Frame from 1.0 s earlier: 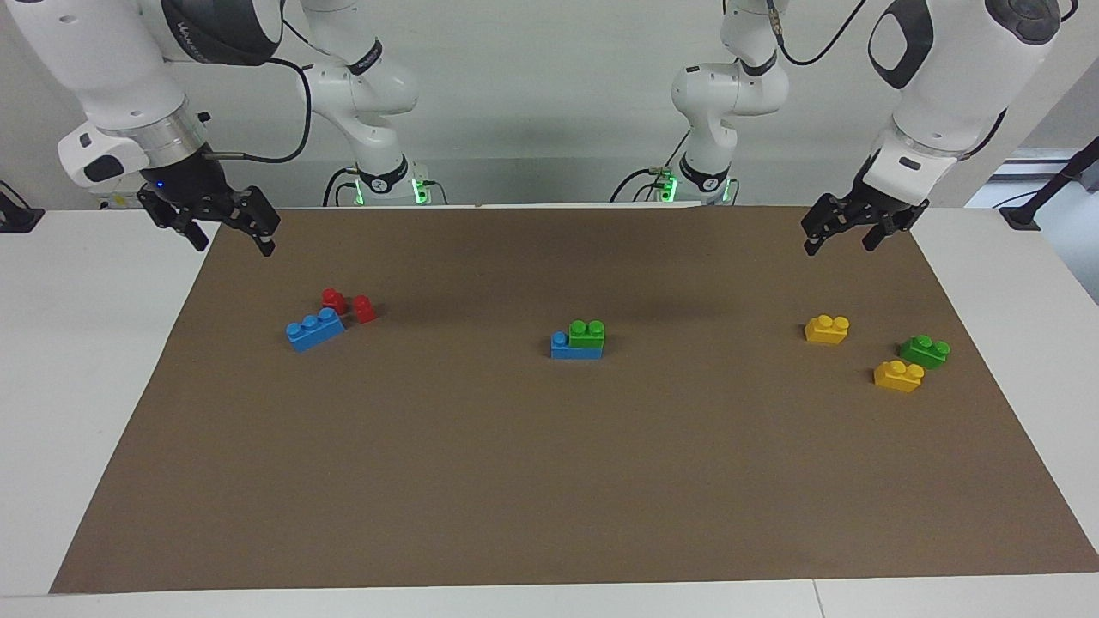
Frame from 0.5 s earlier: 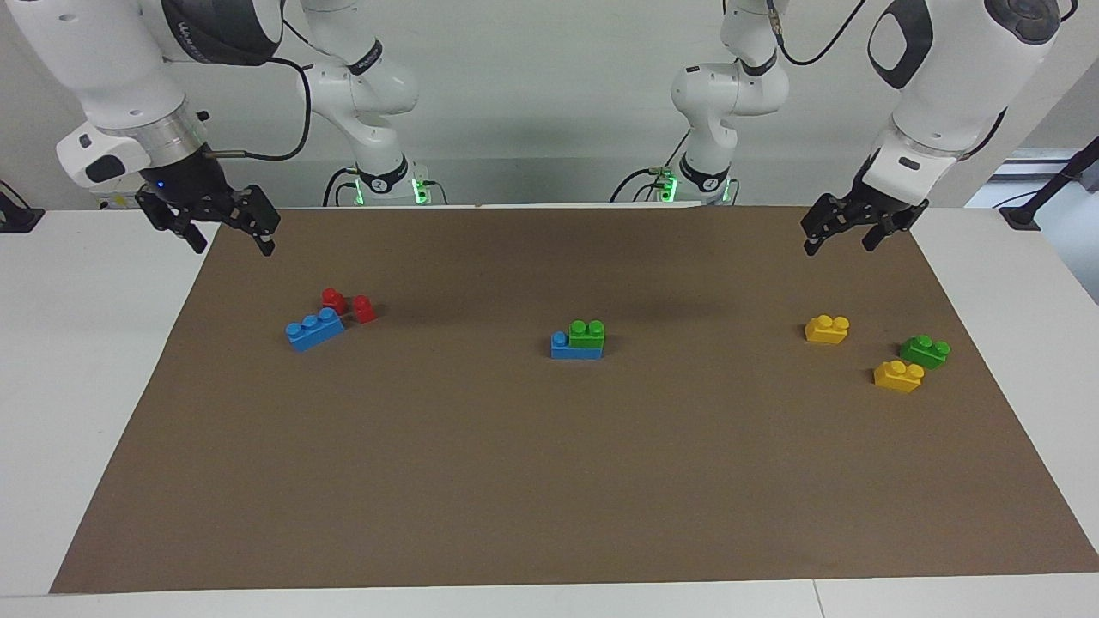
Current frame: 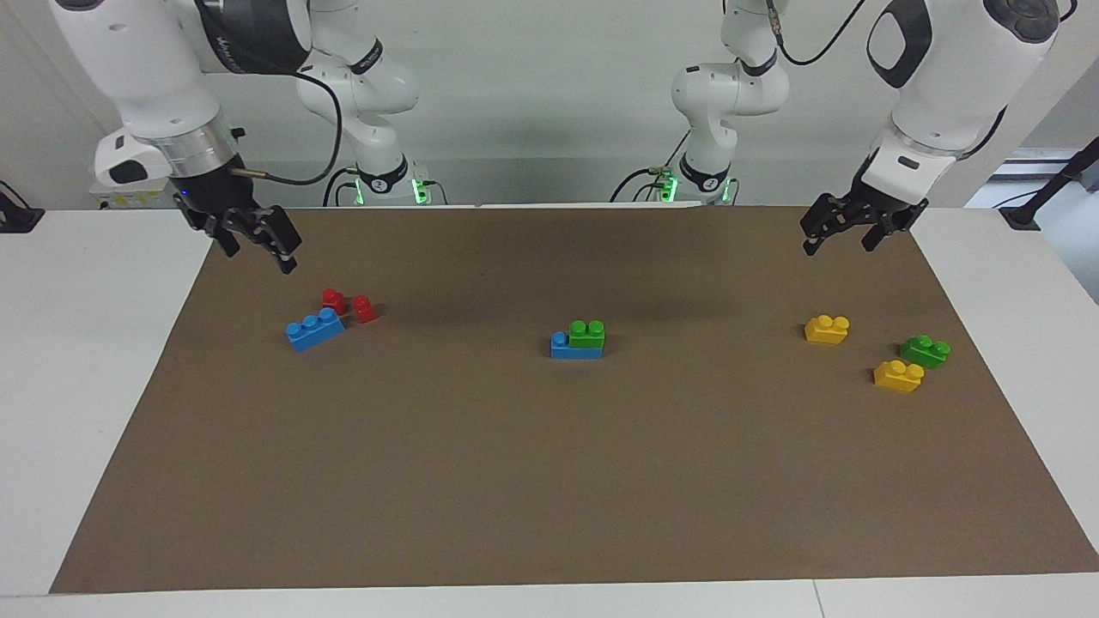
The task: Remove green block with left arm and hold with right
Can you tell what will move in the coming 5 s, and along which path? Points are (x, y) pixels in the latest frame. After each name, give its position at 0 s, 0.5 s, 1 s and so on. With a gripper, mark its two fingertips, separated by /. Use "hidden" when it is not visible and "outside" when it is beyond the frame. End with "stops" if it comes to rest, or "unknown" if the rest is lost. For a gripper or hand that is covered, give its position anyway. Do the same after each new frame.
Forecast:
robot's left gripper: (813, 250)/(867, 246) (794, 256)/(843, 243) (724, 264)/(755, 235) (671, 271)/(677, 235) (625, 300)/(620, 264) (615, 323)/(605, 286) (612, 333)/(601, 296) (609, 342)/(597, 305) (598, 347)/(588, 310) (595, 346)/(589, 321) (594, 341)/(591, 327)
robot's right gripper: (237, 254)/(290, 269) (374, 270)/(395, 306) (449, 287)/(454, 328) (509, 302)/(512, 341) (533, 316)/(535, 353) (549, 323)/(550, 359) (556, 332)/(557, 361) (558, 342)/(558, 355) stops

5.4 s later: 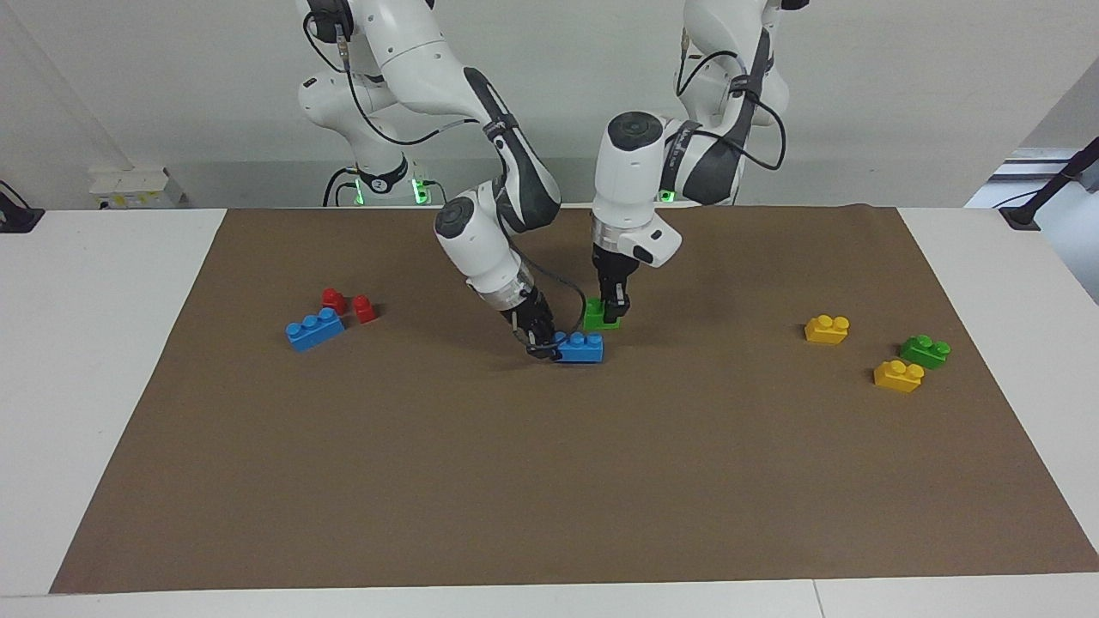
green block: (601, 314) (675, 294) (763, 303) (797, 337) (816, 369) (816, 386) stops
long blue block: (577, 348) (485, 361) (353, 364) (358, 363) stops
robot's left gripper: (610, 323)/(606, 310) (685, 301)/(683, 287) (783, 310)/(782, 296) (829, 347)/(828, 333) (827, 381)/(827, 367) (826, 396)/(826, 382) (827, 404)/(833, 373) (834, 388)/(851, 354) (830, 336)/(868, 314) (833, 267)/(885, 257) (820, 235)/(873, 231)
robot's right gripper: (558, 345)/(558, 359) (462, 362)/(462, 376) (330, 364)/(328, 378) (340, 365)/(339, 379) (345, 362)/(344, 376) (342, 356)/(341, 384) (308, 322)/(322, 357) (277, 236)/(324, 252) (244, 226)/(304, 230) (222, 226)/(284, 230) (212, 224)/(273, 230)

